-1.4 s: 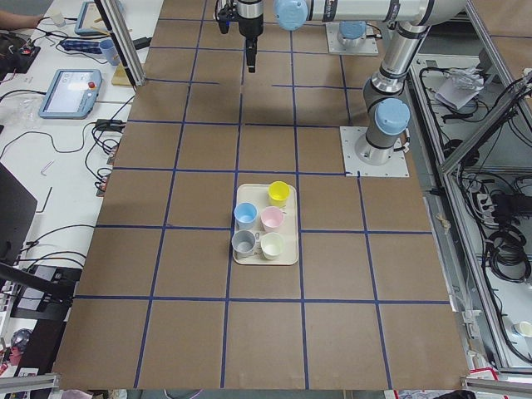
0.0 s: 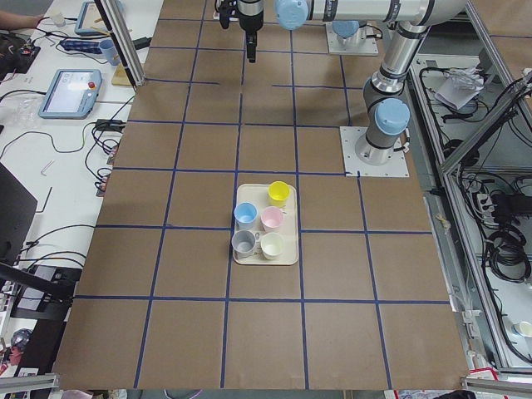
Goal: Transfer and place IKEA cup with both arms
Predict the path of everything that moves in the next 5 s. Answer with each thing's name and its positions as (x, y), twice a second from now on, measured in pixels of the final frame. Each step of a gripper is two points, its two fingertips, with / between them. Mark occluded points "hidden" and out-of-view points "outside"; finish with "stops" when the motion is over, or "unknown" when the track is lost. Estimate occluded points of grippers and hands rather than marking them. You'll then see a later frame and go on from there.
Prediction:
robot's left gripper: (252, 62)/(253, 43) (252, 65)/(252, 45) (252, 61)/(252, 40) (251, 62)/(251, 41) (251, 62)/(251, 41) (250, 52)/(248, 29) (247, 45)/(242, 19) (246, 33)/(239, 7) (249, 25)/outside (249, 19)/outside (252, 14)/outside

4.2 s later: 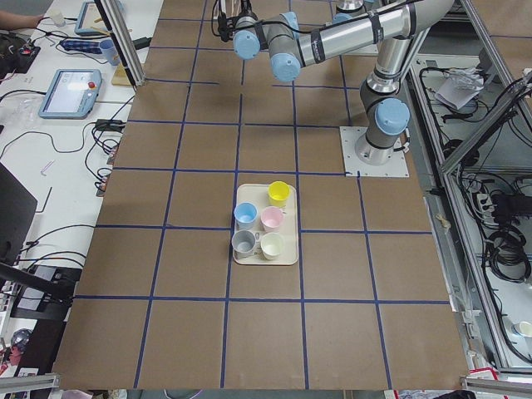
robot's left gripper: (249, 23)/outside (249, 17)/outside (254, 12)/outside (254, 6)/outside outside outside outside outside outside stops

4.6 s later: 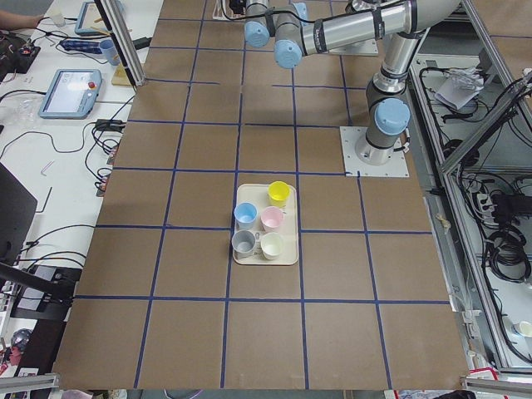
light blue cup: hidden hidden hidden hidden hidden hidden (242, 107) (241, 138) (241, 169) (243, 179) (245, 187)
robot's left gripper: outside outside outside outside (228, 25)/(228, 24) (232, 62)/(231, 61) (247, 106)/(247, 105) (252, 144)/(252, 143) (247, 166)/(247, 166) (247, 179)/(247, 178) (247, 187)/(247, 186)

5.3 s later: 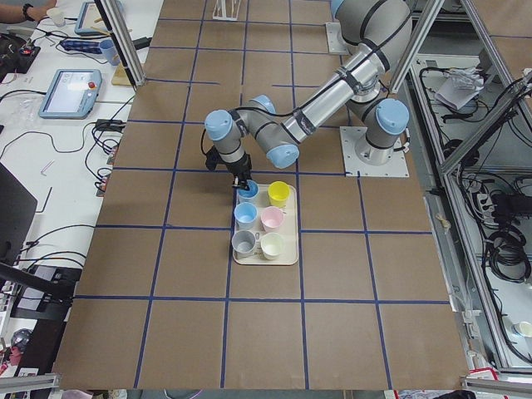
robot's left gripper: (248, 190)/(250, 183) (244, 181)/(250, 161) (231, 129)/(238, 109) (243, 77)/(247, 60) (256, 67)/(260, 51) stops

